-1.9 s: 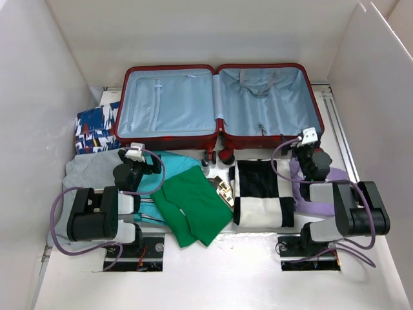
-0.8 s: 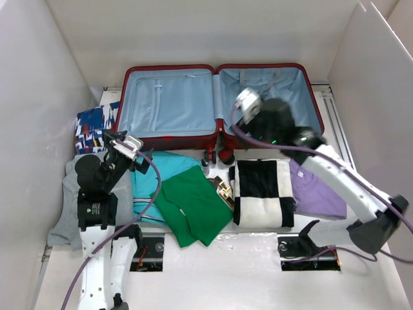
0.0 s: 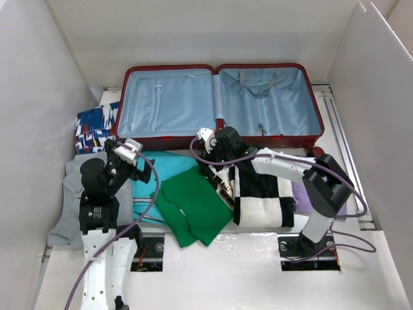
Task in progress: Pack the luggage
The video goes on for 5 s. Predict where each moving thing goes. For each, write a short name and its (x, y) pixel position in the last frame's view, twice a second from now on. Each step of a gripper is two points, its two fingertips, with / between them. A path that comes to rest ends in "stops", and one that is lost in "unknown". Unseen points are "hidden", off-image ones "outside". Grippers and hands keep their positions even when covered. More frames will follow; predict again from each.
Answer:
small clear bottle with dark cap: hidden (206, 169) (216, 141) (227, 113) hidden (236, 130) stops
black and gold lipstick: (222, 184) (222, 184) (222, 184) (222, 184) (222, 184) (222, 184) (222, 184) (222, 184) (222, 184) (225, 181) (242, 115)
robot's right gripper: (199, 172)/(208, 158) (198, 165)/(202, 160) (200, 160)/(204, 155) (223, 103)/(229, 99) (232, 126)/(237, 125) (228, 128)/(235, 128) (231, 108)/(247, 108) (218, 156)/(223, 151) (219, 182)/(226, 175) (219, 182)/(222, 179) (228, 123)/(233, 121)

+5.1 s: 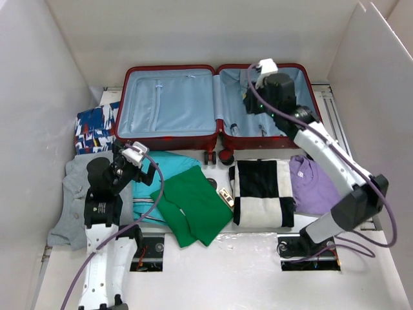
black and gold lipstick: (246, 100) (247, 128) (239, 130) hidden (239, 130) (239, 130) hidden (239, 130) stops
black and gold lipstick: (226, 198) (226, 198) (226, 198) (226, 198) (226, 198) (227, 198) (232, 171) (255, 120) (255, 124) stops
robot's left gripper: (135, 148)/(158, 163) (134, 149)/(157, 163) (134, 148)/(157, 162) (134, 147)/(157, 161) (136, 147)/(160, 163) (134, 148)/(158, 163) (134, 148)/(157, 164) (135, 151)/(149, 172) stops
robot's right gripper: (243, 101)/(248, 100) (243, 125)/(248, 125) (238, 126)/(251, 125) (214, 146)/(228, 137) (218, 194)/(226, 187) (221, 195)/(227, 190) (222, 172)/(227, 170) (255, 100)/(260, 99) (249, 121)/(253, 121) (244, 126)/(257, 126) (227, 121)/(241, 113)

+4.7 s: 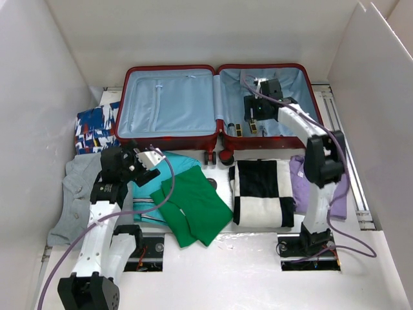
round jar with black lid: (210, 185) hidden hidden hidden hidden (217, 173) (235, 140) (259, 122) (264, 126) (265, 127) hidden
robot's left gripper: (132, 149)/(148, 169) (133, 148)/(150, 168) (132, 148)/(150, 168) (132, 149)/(150, 169) (131, 150)/(149, 170) (131, 150)/(148, 170) (131, 148)/(149, 168) (134, 144)/(153, 162) (135, 141)/(154, 158) (135, 140)/(153, 158) (145, 149)/(157, 168)
robot's right gripper: (245, 119)/(260, 116) (227, 154)/(231, 151) (219, 195)/(225, 185) (207, 199)/(216, 181) (201, 193)/(210, 178) (206, 192)/(214, 180) (229, 137)/(242, 128) (254, 121)/(267, 116) (257, 129)/(269, 127) (259, 130)/(274, 127) (248, 115)/(269, 104)

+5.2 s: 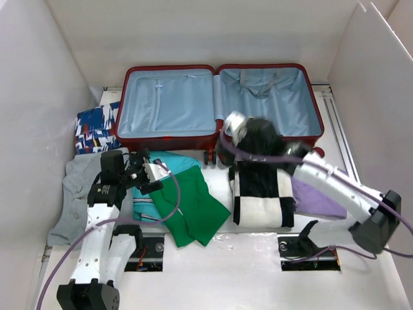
folded green shirt: (189, 207) (189, 207) (189, 207) (189, 208) (189, 208) (189, 209) (199, 203) (227, 149) (252, 125) (267, 120) (270, 120)
robot's left gripper: (151, 158)/(159, 179) (155, 165)/(166, 188) (160, 177)/(165, 197) (163, 183)/(163, 184) (159, 178)/(159, 180) (157, 178)/(157, 180) (153, 169)/(159, 185) (152, 165)/(159, 181) (150, 166)/(157, 182) (148, 163)/(155, 178) (147, 160)/(154, 175)
robot's right gripper: (225, 161)/(240, 144) (207, 225)/(217, 205) (195, 203)/(207, 189) (199, 198)/(200, 196) (200, 203)/(207, 192) (197, 198)/(198, 196) (206, 198)/(207, 197) (225, 141)/(225, 140) (257, 106)/(258, 106) (276, 111)/(277, 111) (279, 114)/(292, 112)

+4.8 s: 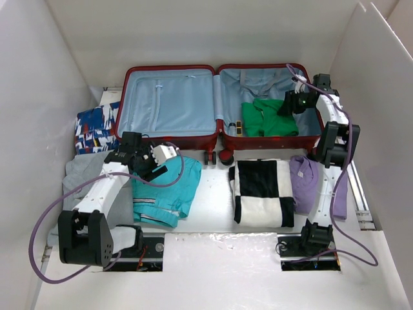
robot's left gripper: (147, 161)/(154, 175) (147, 160)/(154, 175) (147, 159)/(154, 174) (146, 161)/(153, 176) (146, 161)/(153, 176) (146, 161)/(153, 176) (146, 161)/(153, 176) (146, 159)/(154, 174) (149, 144)/(161, 162) (154, 144)/(165, 163) (153, 144)/(164, 163)
robot's right gripper: (278, 113)/(285, 112) (288, 102)/(305, 97) (267, 110)/(279, 107) (262, 120)/(270, 117) (261, 122)/(261, 122) (253, 121)/(267, 114) (268, 106)/(268, 106) (277, 97)/(296, 93) (323, 149)/(346, 157) (332, 178)/(351, 191) (330, 177)/(341, 185)

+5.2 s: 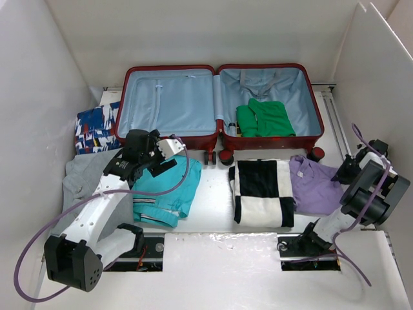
folded purple shirt: (318, 187) (324, 182) (341, 169) (330, 136) (281, 104) (281, 108) (285, 114) (286, 115) (286, 115) (285, 114) (283, 113)
robot's left gripper: (153, 144)/(164, 163) (154, 145)/(164, 164) (154, 143)/(164, 162) (153, 143)/(163, 162) (151, 143)/(161, 162) (148, 147)/(159, 165) (148, 151)/(157, 168) stops
robot's right gripper: (334, 181)/(334, 181) (345, 171)/(345, 171) (356, 155)/(356, 155) (348, 113)/(348, 113) (290, 73)/(290, 73) (285, 81)/(285, 81) (300, 108)/(300, 108) (295, 98)/(310, 97) (294, 88)/(302, 86) (276, 104)/(282, 104) (253, 108)/(259, 107)

